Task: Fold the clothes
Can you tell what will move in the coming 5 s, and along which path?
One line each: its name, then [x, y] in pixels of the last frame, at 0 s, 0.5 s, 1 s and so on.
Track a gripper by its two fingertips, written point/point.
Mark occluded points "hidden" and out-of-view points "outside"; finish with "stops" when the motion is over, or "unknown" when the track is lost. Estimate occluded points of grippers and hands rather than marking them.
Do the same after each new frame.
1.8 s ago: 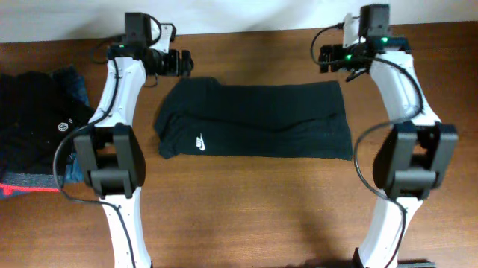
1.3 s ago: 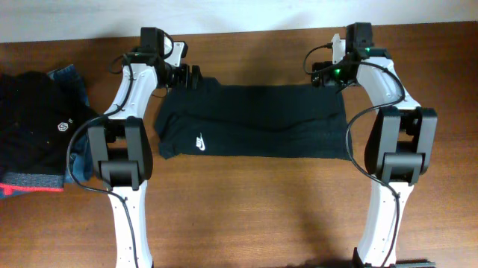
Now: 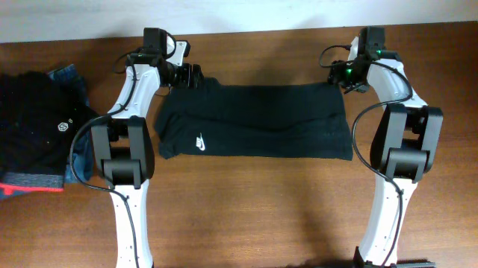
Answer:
robot's left gripper: [179, 74]/[203, 75] [179, 74]/[203, 75] [179, 74]/[203, 75] [179, 74]/[203, 75] [180, 74]/[202, 75] [180, 74]/[203, 75] [180, 74]/[203, 75] [178, 74]/[201, 75] [182, 75]/[186, 75] [186, 77]/[186, 77] [185, 82]/[185, 82]
robot's right gripper: [329, 79]/[347, 84] [327, 80]/[339, 83] [329, 80]/[339, 83] [329, 80]/[338, 83] [335, 83]/[335, 83] [335, 83]/[335, 83] [335, 83]/[335, 83] [335, 83]/[335, 83] [335, 84]/[335, 84] [335, 84]/[335, 84] [336, 93]/[336, 93]

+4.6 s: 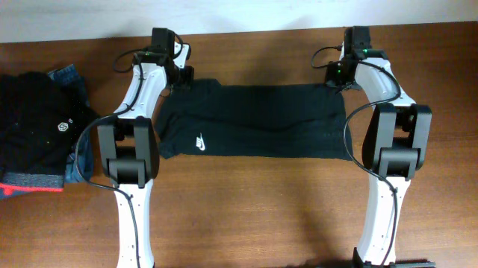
dark T-shirt with white logo: [253, 120] [253, 122] [253, 125] [253, 128] [254, 132] stops
robot's left gripper: [186, 78]/[186, 78] [184, 81]/[184, 81] [175, 78]/[175, 78] [174, 97]/[174, 97] [173, 108]/[173, 108] [163, 120]/[177, 119] [170, 111]/[177, 110] [185, 102]/[186, 102] [191, 134]/[192, 134] [192, 133]/[192, 133] [179, 107]/[184, 106]
robot's right gripper: [335, 84]/[335, 84] [336, 94]/[337, 94] [346, 98]/[347, 98] [352, 111]/[353, 111] [350, 114]/[351, 114] [342, 118]/[353, 120] [342, 118]/[353, 120] [342, 119]/[353, 121] [340, 121]/[353, 124] [344, 125]/[357, 130] [343, 130]/[355, 134]

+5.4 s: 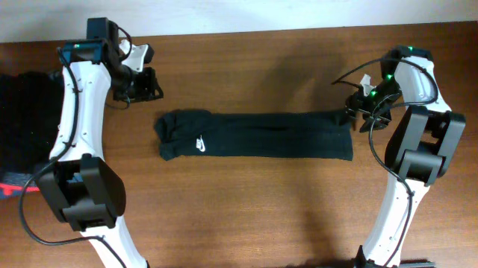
dark T-shirt with white logo: [254, 135] [254, 135] [254, 135] [254, 135] [254, 135] [254, 135] [254, 135] [254, 135] [254, 135] [243, 135] [216, 133]
robot's left gripper: [156, 93]/[162, 92] [154, 94]/[163, 92] [147, 100]/[159, 98] [145, 122]/[158, 117] [167, 130]/[178, 125] [162, 137]/[176, 131] [155, 138]/[170, 131] [154, 133]/[171, 126] [177, 129]/[178, 129] [159, 136]/[160, 135] [135, 109]/[136, 109]
robot's right gripper: [341, 124]/[360, 131] [338, 123]/[363, 132] [338, 125]/[361, 132] [344, 103]/[365, 109] [332, 101]/[354, 105] stops

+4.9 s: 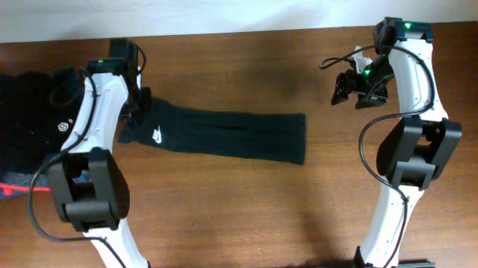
dark T-shirt with white logo: [214, 132] [226, 134] [237, 135] [239, 135] [238, 135] [238, 135] [238, 135] [238, 135] [238, 135] [241, 134] [250, 131]
robot's left gripper: [134, 110]/[135, 110] [171, 112]/[172, 112] [201, 115]/[206, 117] [218, 119]/[224, 120] [201, 106]/[205, 107] [195, 104]/[200, 104] [185, 104]/[190, 104] stops
robot's right gripper: [333, 103]/[355, 107] [333, 107]/[356, 111] [333, 108]/[356, 112] [333, 108]/[356, 113] [327, 107]/[351, 111] [304, 124]/[324, 131] [284, 133]/[303, 139] [278, 131]/[294, 138] [279, 130]/[294, 137] [287, 131]/[292, 134] [307, 129]/[307, 129]

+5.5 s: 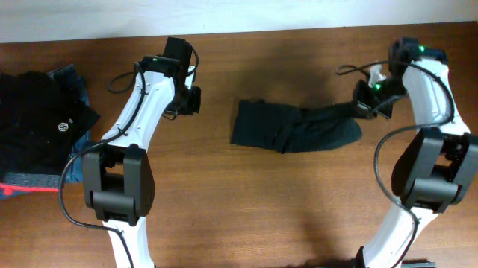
dark T-shirt with white logo: [294, 127] [266, 126] [264, 124] [264, 125] [264, 125] [261, 125] stops
robot's left gripper: [184, 108]/[189, 108] [184, 108]/[189, 108] [184, 110]/[189, 110] [197, 107]/[201, 107] [260, 96]/[262, 97] [262, 111]/[267, 113] [245, 121]/[253, 124] [227, 131]/[240, 134] [209, 92]/[234, 98] [221, 97]/[244, 101] [227, 109]/[249, 113]
robot's right gripper: [347, 115]/[347, 115] [268, 106]/[268, 106] [237, 112]/[250, 110] [279, 109]/[288, 109] [324, 117]/[327, 117] stops

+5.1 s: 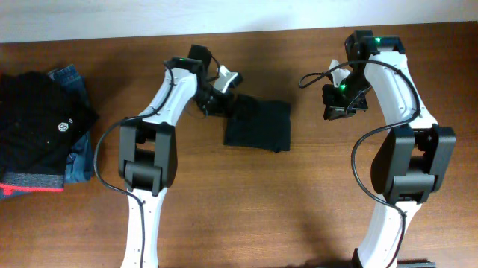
dark T-shirt with white logo: [258, 124] [267, 127] [215, 94] [137, 70] [51, 70] [27, 85] [25, 97] [23, 107] [22, 110] stops
robot's left gripper: [231, 112]/[252, 115] [245, 119]/[245, 119] [222, 98]/[223, 99] [120, 57]/[123, 58] [26, 67]/[29, 67] [2, 84]/[5, 83] outside outside outside outside outside

